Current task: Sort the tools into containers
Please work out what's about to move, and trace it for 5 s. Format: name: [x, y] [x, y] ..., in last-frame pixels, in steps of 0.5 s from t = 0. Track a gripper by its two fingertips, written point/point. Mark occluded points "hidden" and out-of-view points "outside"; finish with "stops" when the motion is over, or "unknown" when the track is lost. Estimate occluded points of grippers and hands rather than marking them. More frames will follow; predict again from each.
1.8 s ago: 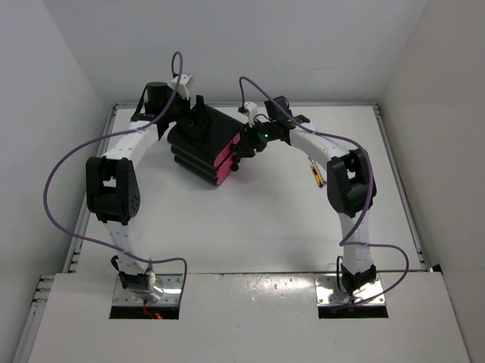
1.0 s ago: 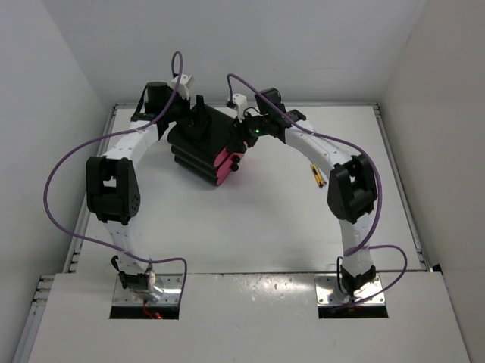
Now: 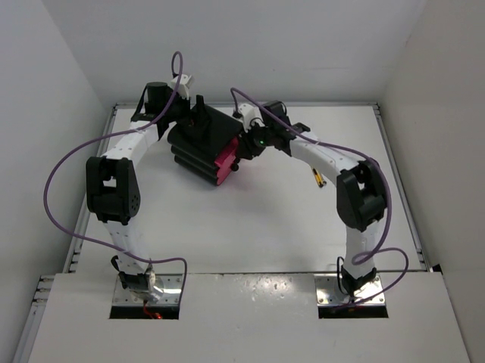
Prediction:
pink drawer with black knob: [216, 141] [226, 146] [230, 148] stops
yellow utility knife: [317, 175] [317, 175] [317, 175] [317, 175] [317, 175] [316, 175] [314, 175] [308, 172] [285, 152] [261, 142] [248, 147]
robot's right gripper: [238, 154]/[242, 150] [247, 167]/[256, 157] [284, 150]/[295, 143] [306, 182]/[313, 181] [310, 179]/[319, 177] [309, 179]/[320, 177] [307, 179]/[318, 178] [312, 178]/[314, 178] [309, 153]/[311, 152] [262, 145]/[264, 145] [248, 148]/[249, 149]

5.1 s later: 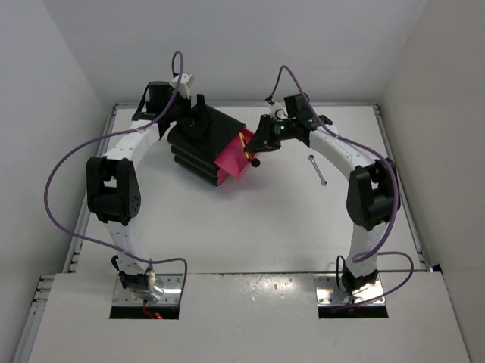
pink drawer with black knob: [231, 148] [231, 148] [231, 148] [231, 148] [230, 148] [225, 146] [216, 141] [213, 140] [211, 139] [212, 141] [217, 146]
yellow utility knife: [246, 147] [240, 157] [242, 157] [242, 157] [240, 157] [236, 153] [227, 150] hidden hidden hidden hidden
robot's left gripper: [190, 115]/[210, 120] [190, 115]/[210, 120] [190, 115]/[210, 120] [190, 115]/[210, 120] [191, 115]/[210, 120] [191, 116]/[210, 120] [191, 116]/[211, 121] [192, 116]/[211, 121] [192, 115]/[210, 120] [191, 117]/[209, 123] [178, 122]/[193, 122]
robot's right gripper: [246, 150]/[247, 150] [238, 146]/[246, 151] [260, 139]/[266, 139] [268, 176]/[278, 168] [255, 167]/[264, 156] [244, 163]/[253, 152] [230, 158]/[239, 147] [224, 156]/[235, 148] [224, 156]/[235, 149] [251, 147]/[262, 139] [272, 153]/[285, 148]

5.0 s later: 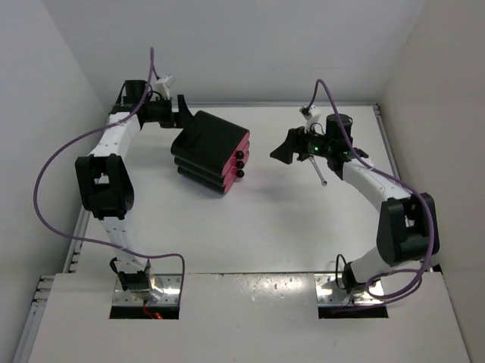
black drawer cabinet: [211, 151] [211, 151] [213, 152] [225, 157] [240, 163] [246, 166] stops
pink drawer with black knob: [217, 146] [217, 146] [219, 147] [231, 151] [246, 158] [252, 160] stops
robot's left gripper: [182, 123]/[197, 123] [127, 110]/[150, 112] [154, 152]/[172, 158] [179, 157]/[195, 166] [196, 163]/[213, 172] [182, 155]/[203, 159] [155, 143]/[177, 142] [147, 144]/[168, 142] [144, 144]/[166, 141] [142, 144]/[163, 141] [141, 144]/[161, 140]
robot's right gripper: [272, 154]/[284, 148] [291, 154]/[309, 148] [317, 156]/[336, 152] [327, 168]/[345, 166] [328, 173]/[343, 169] [319, 173]/[328, 169] [319, 166]/[326, 164] [317, 174]/[324, 172] [317, 174]/[323, 172] [318, 174]/[318, 174] [317, 179]/[318, 179]

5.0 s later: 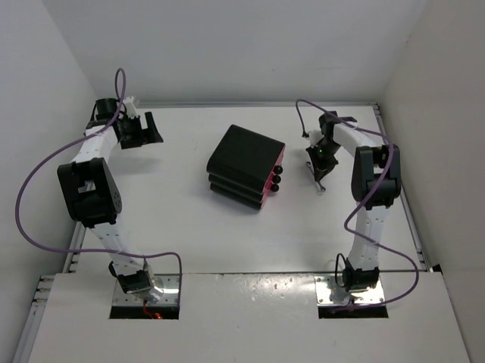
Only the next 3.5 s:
silver wrench: [316, 176] [304, 151] [277, 132] [251, 143] [243, 147] [245, 148] stops
robot's right gripper: [317, 179]/[318, 179] [319, 154]/[320, 154] [276, 137]/[277, 137] [252, 147]/[252, 147] [247, 149]/[247, 149] [249, 150]/[250, 150] [251, 153]/[257, 147] [253, 119]/[266, 106]

